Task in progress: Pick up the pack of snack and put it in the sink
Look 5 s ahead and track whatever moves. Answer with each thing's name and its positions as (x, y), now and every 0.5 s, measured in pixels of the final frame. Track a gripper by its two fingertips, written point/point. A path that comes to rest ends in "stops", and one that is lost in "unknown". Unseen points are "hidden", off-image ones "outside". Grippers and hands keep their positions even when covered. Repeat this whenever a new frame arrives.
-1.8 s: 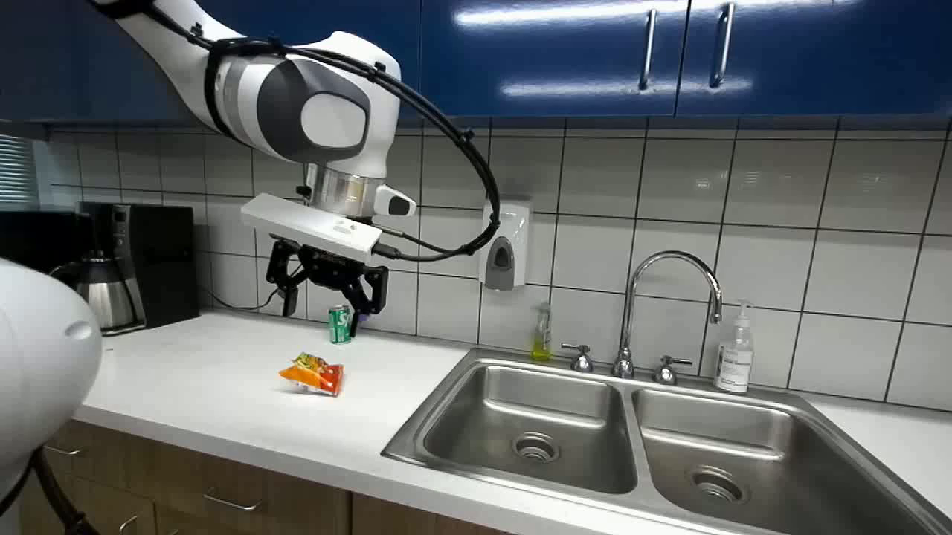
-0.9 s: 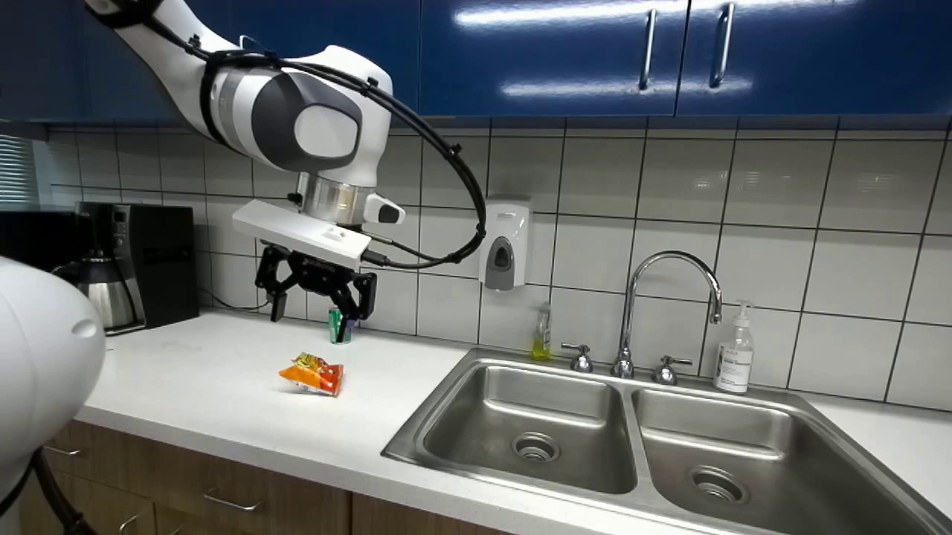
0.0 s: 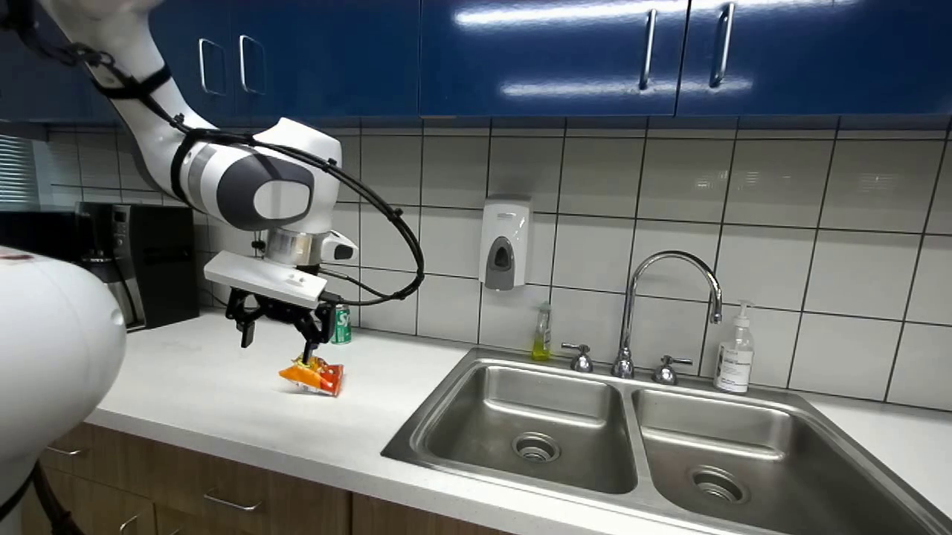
orange snack bag: (314, 376) (314, 376) (314, 376) (314, 376) (314, 376) (314, 376) (318, 375) (323, 373) (330, 366) (343, 355) (365, 347)
gripper: (306, 358)/(250, 346) (306, 368)/(256, 358) (307, 368)/(260, 360) (320, 362)/(276, 356) (326, 366)/(283, 361) (327, 369)/(292, 365) (322, 371)/(312, 370) (323, 368)/(322, 368) (329, 362)/(328, 362) (341, 350)/(340, 350) (365, 341)/(364, 341)

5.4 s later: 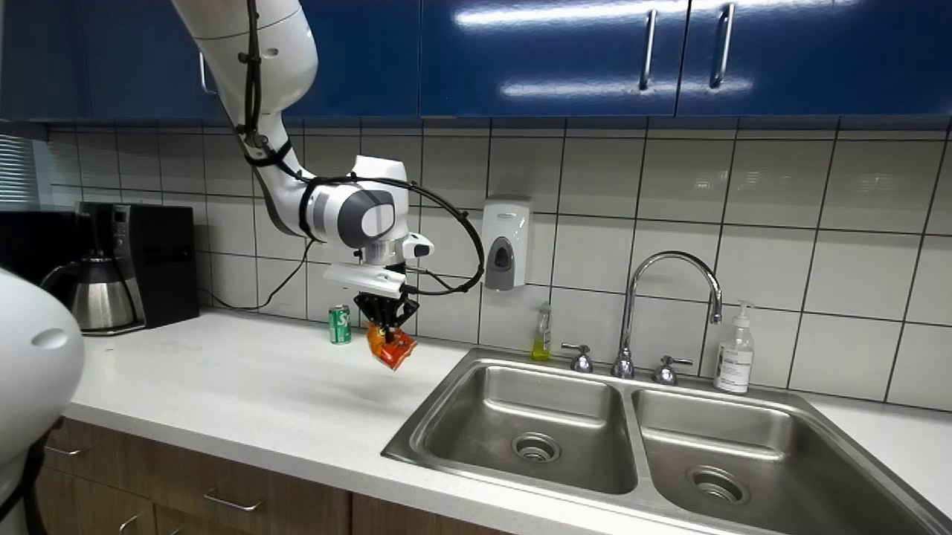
orange snack bag: (390, 346) (412, 352) (431, 357) (432, 356) (435, 360) (452, 375) (481, 399) (506, 425) (510, 444) (514, 462) (506, 458)
gripper: (388, 340)/(388, 340) (415, 342)/(414, 342) (429, 350)/(428, 350) (430, 349)/(429, 349) (429, 353)/(429, 352) (444, 367)/(444, 367) (480, 388)/(479, 388) (501, 417)/(500, 416) (507, 449)/(506, 449) (509, 465)/(509, 465) (515, 470)/(506, 466)

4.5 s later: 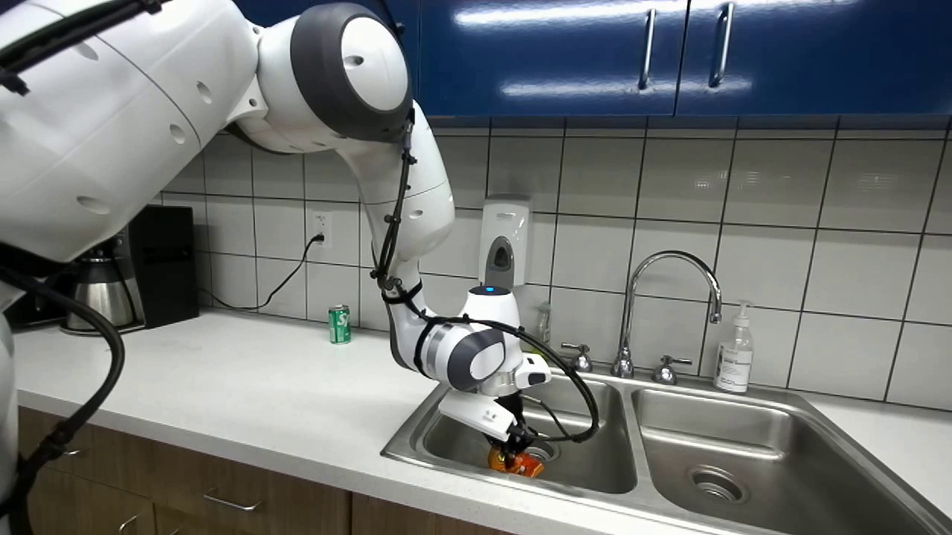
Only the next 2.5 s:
gripper: (509, 465)/(508, 465) (514, 469)/(506, 466) (525, 449)/(495, 439) (526, 423)/(487, 412) (513, 406)/(473, 397) (490, 396)/(446, 386)

